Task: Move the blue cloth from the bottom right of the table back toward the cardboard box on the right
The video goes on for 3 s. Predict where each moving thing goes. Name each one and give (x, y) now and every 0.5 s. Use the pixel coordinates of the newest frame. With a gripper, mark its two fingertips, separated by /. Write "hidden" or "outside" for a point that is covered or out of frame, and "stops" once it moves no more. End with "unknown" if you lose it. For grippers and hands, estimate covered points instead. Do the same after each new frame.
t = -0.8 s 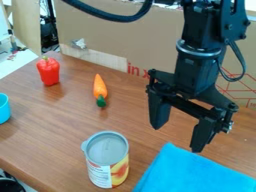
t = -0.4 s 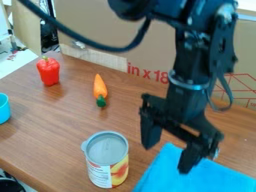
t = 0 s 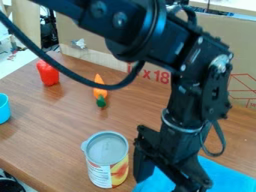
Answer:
blue cloth with black clip: (198, 184) (198, 184) (217, 171) (239, 146) (232, 132) (216, 124) (205, 121)
black robot gripper: (140, 181)/(174, 190) (144, 190)/(177, 190) (170, 181)/(201, 190) (201, 154)/(230, 171) (196, 141)/(223, 158) (176, 127)/(202, 141) (159, 105)/(184, 117)

